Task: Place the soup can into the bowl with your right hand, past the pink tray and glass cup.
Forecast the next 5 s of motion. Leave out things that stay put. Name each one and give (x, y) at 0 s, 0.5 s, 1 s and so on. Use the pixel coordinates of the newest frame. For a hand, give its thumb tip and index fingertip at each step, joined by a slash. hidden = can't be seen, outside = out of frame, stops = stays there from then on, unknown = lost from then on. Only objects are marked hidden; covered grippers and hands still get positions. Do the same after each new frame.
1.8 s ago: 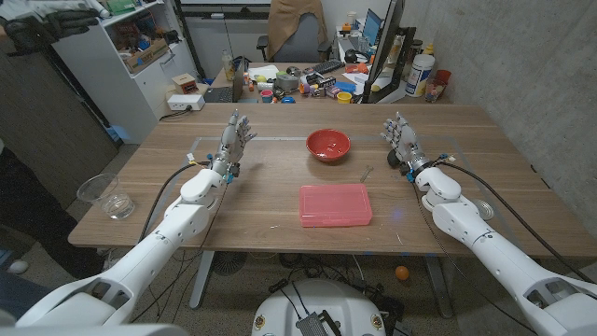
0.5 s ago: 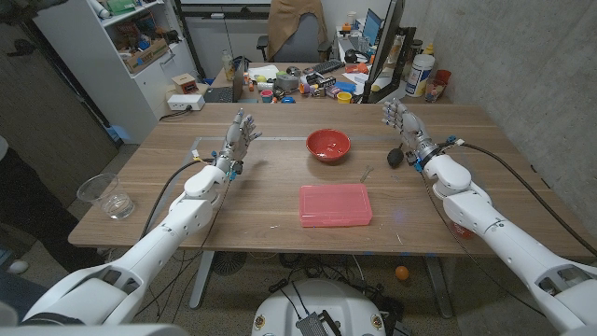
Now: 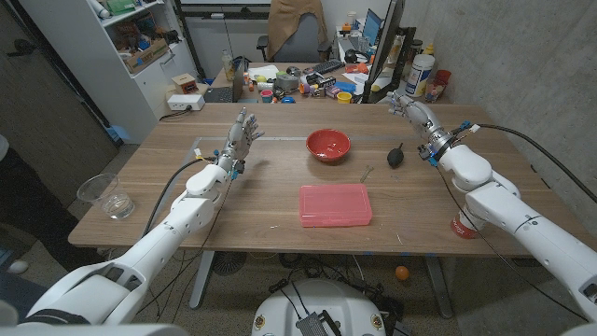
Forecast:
left robot hand: (244, 108)/(253, 115) (247, 107)/(256, 114) (248, 107)/(257, 115) (246, 106)/(256, 114) (245, 106)/(256, 113) (249, 106)/(259, 114) (253, 106)/(262, 113) (254, 105)/(265, 113) stops
right robot hand: (394, 94)/(388, 94) (396, 90)/(394, 86) (404, 91)/(404, 82) (413, 94)/(419, 79) (435, 102)/(445, 82) (463, 110)/(478, 86) (488, 121)/(507, 92) (497, 135)/(517, 105) (487, 149)/(505, 123) (475, 161)/(491, 136) (467, 171)/(480, 147)

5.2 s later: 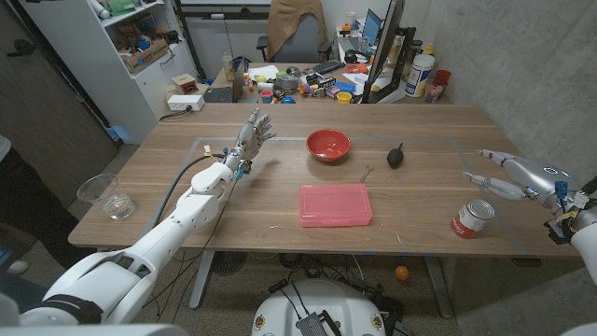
red and white soup can: (472, 218) (472, 218) (472, 218) (472, 218) (472, 218) (473, 218) (472, 217) (471, 217) (469, 211) (469, 200) (462, 187)
right robot hand: (464, 175)/(477, 151) (462, 185)/(473, 163) (460, 195)/(470, 175) (460, 205)/(472, 187) (463, 210)/(477, 192) (465, 213)/(476, 194) (464, 218)/(473, 194) (460, 219)/(471, 194) (458, 213)/(469, 188) (457, 203)/(468, 178) (451, 191)/(462, 165)

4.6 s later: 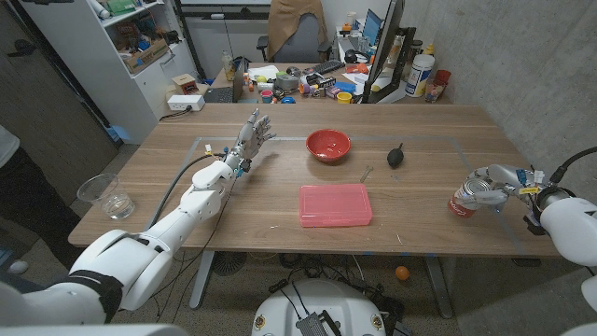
red and white soup can: (469, 197) (461, 185) (452, 173) (440, 161) (423, 148) (403, 139) (387, 129) (373, 125) (358, 123) (343, 120) (331, 118)
left robot hand: (257, 108)/(267, 117) (256, 108)/(265, 116) (254, 107)/(264, 115) (253, 107)/(263, 114) (252, 107)/(261, 115) (250, 107)/(259, 115) (247, 108)/(257, 115) stops
right robot hand: (457, 201)/(468, 175) (450, 188)/(460, 163) (442, 176)/(452, 150) (431, 164)/(440, 138) (413, 152)/(422, 127) (394, 141)/(402, 116) (378, 132)/(385, 107) (364, 127)/(369, 102) (349, 125)/(353, 100) (334, 122)/(338, 98) (323, 120)/(325, 95)

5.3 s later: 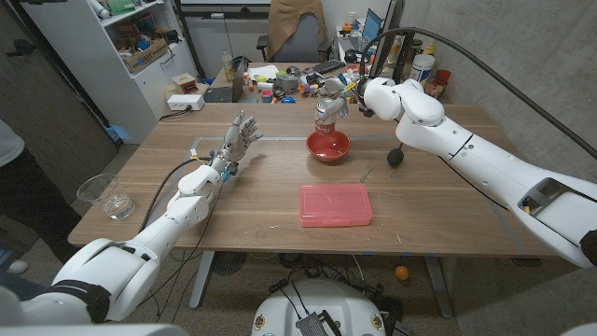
red and white soup can: (326, 116) (327, 119) (328, 126) (329, 132) (330, 137) stops
right robot hand: (318, 118)/(317, 93) (318, 121)/(320, 98) (320, 128)/(321, 104) (322, 134)/(323, 110) (323, 140)/(325, 116) (322, 143)/(325, 120) (323, 146)/(325, 122) (326, 147)/(326, 122) (331, 146)/(326, 122) (328, 137)/(325, 122) (325, 140)/(325, 122)

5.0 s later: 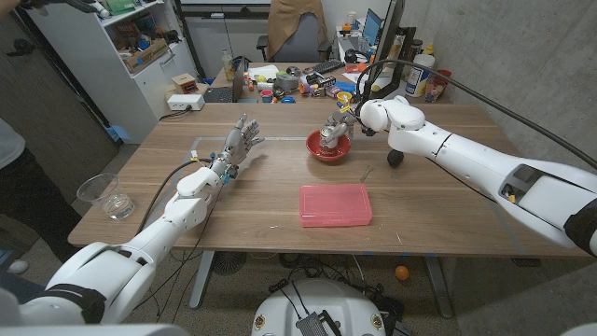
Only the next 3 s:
right robot hand: (326, 140)/(325, 122) (320, 137)/(324, 119) (315, 132)/(321, 110) (312, 120)/(319, 97) (309, 110)/(312, 89) (308, 98)/(313, 75) (307, 85)/(314, 62)

